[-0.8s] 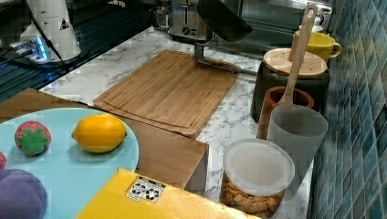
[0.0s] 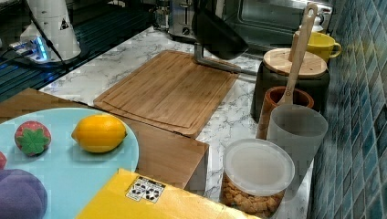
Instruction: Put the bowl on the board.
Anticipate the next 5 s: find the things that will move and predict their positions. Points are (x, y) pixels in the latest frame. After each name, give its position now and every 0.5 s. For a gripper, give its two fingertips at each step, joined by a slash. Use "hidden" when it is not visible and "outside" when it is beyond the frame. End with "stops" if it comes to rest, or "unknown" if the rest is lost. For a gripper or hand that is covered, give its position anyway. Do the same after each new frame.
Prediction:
black bowl: (220, 34) (175, 59) (151, 76) (156, 81) (157, 84) stops
robot gripper: (197, 21)/(200, 18) (153, 42)/(156, 40) (127, 57)/(131, 56) (130, 62)/(133, 61) (126, 68)/(139, 66) (122, 72)/(143, 70) (120, 71)/(141, 71) (118, 70)/(139, 71) (119, 69)/(140, 70) stops

